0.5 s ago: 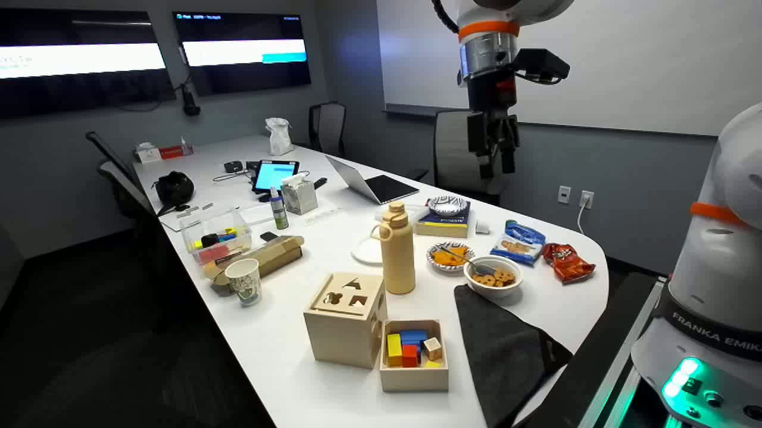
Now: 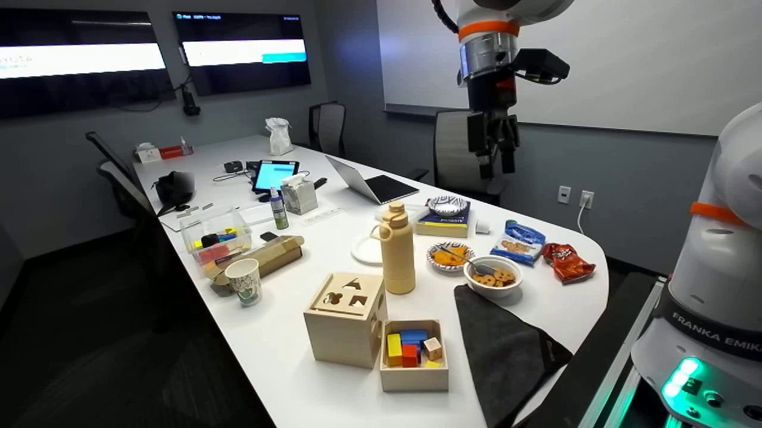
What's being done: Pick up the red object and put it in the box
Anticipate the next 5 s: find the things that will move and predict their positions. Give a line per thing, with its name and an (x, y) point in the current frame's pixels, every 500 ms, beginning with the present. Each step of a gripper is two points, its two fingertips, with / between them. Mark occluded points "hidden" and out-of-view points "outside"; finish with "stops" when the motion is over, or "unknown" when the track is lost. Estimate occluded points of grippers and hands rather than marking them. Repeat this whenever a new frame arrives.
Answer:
gripper: (509, 173)/(490, 179) (491, 196)/(465, 207) (441, 233)/(407, 246) (422, 278)/(383, 286) (425, 317)/(381, 320) (435, 338)/(392, 338) (436, 344)/(394, 343) (435, 348)/(394, 348) (429, 352)/(397, 352) (419, 356)/(405, 356) (416, 351)/(401, 352)

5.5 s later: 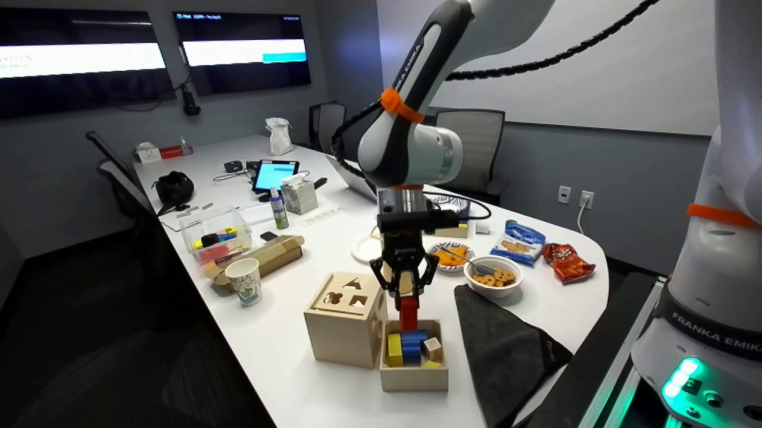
red block: (408, 314) (392, 274) (374, 277) (364, 281) (359, 284) (357, 286) stops
gripper: (416, 308)/(401, 311) (398, 264)/(383, 267) (380, 273)/(366, 276) (372, 275)/(357, 277) (367, 278)/(353, 279) (366, 280)/(352, 281) stops

